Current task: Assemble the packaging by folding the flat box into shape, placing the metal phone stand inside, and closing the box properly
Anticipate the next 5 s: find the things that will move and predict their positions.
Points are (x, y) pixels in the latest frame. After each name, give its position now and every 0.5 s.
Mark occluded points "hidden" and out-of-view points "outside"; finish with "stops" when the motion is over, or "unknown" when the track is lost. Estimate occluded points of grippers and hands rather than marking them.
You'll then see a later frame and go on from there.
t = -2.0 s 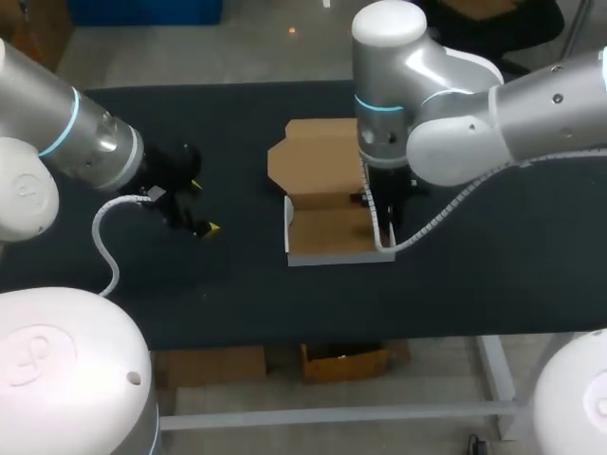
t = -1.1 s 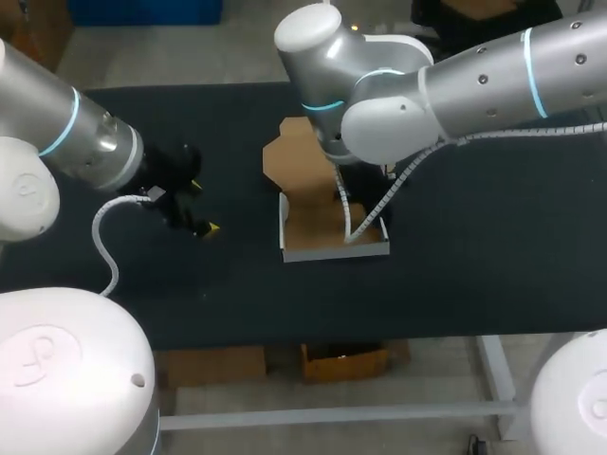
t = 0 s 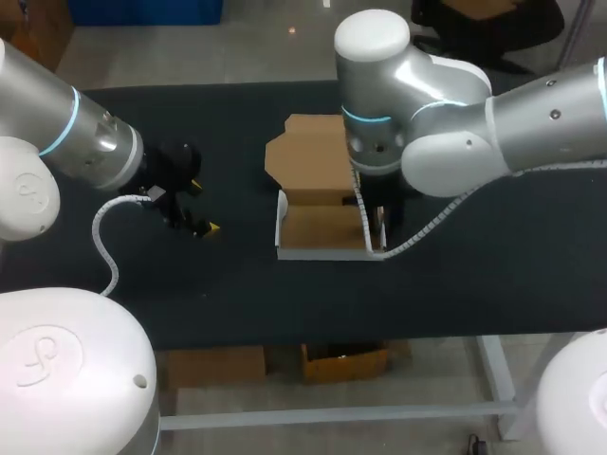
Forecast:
robot's left gripper: (203, 207) (203, 207) (203, 207) (203, 207) (203, 207) (203, 207) (202, 205) (200, 202) (193, 203) (190, 202) (186, 202)
robot's right gripper: (387, 227) (388, 223) (387, 215) (389, 208) (401, 203) (408, 201) (413, 201) (425, 199) (435, 203) (446, 213) (462, 223)

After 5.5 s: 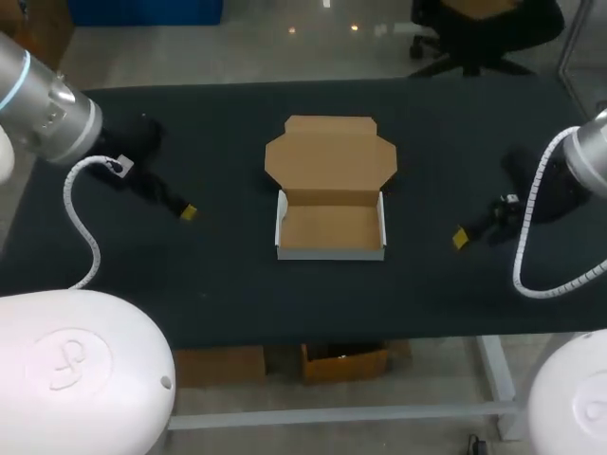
robot's left gripper: (173, 197) (162, 191) (157, 182) (158, 180) (143, 177) (127, 177) (121, 177) stops
robot's right gripper: (482, 240) (507, 247) (528, 237) (528, 236) (552, 243) (577, 251) (581, 250) (588, 253) stops

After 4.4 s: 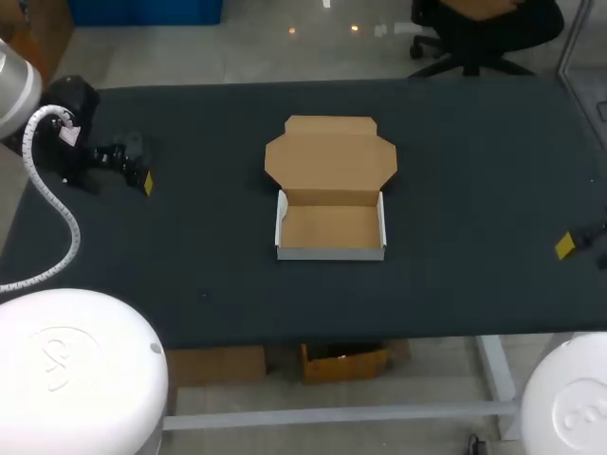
robot's left gripper: (119, 183) (118, 179) (122, 181) (117, 187) (121, 192) (122, 191) (124, 189) (123, 190) (127, 194) (130, 197) (130, 191)

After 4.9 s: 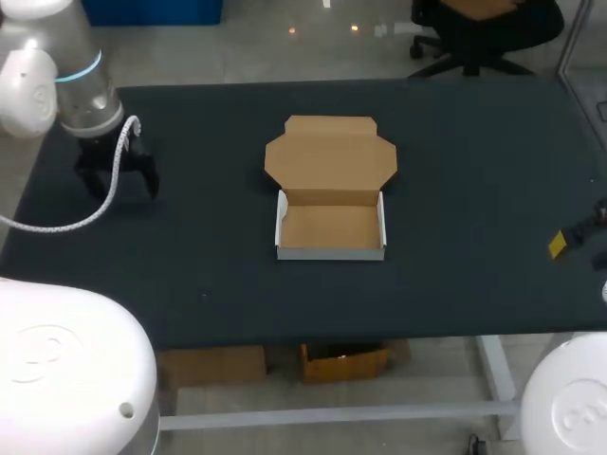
robot's left gripper: (129, 192) (131, 186) (128, 183) (129, 178) (129, 172) (130, 169) (130, 169) (130, 169) (130, 169) (130, 168) (131, 162)

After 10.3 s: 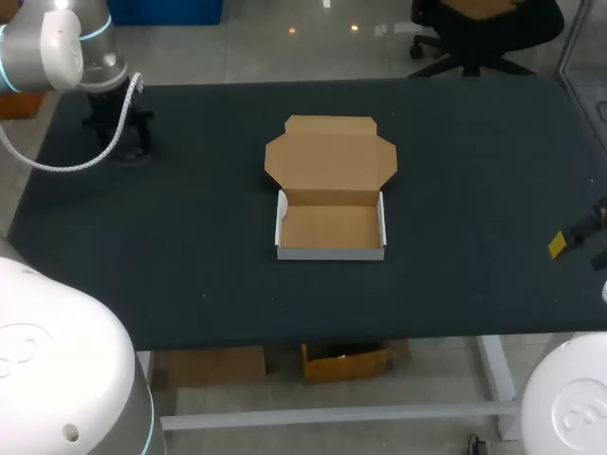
dark metal phone stand: (127, 144) (127, 144) (130, 144) (132, 144) (146, 146) (161, 149) (172, 155) (193, 161) (218, 167) (252, 176) (286, 195)
robot's left gripper: (129, 145) (130, 145) (134, 144) (134, 143) (152, 143) (164, 146) (174, 151) (192, 154) (220, 161) (254, 173) (288, 188)
robot's right gripper: (582, 255) (585, 246) (588, 238) (592, 239) (576, 237) (573, 243) stops

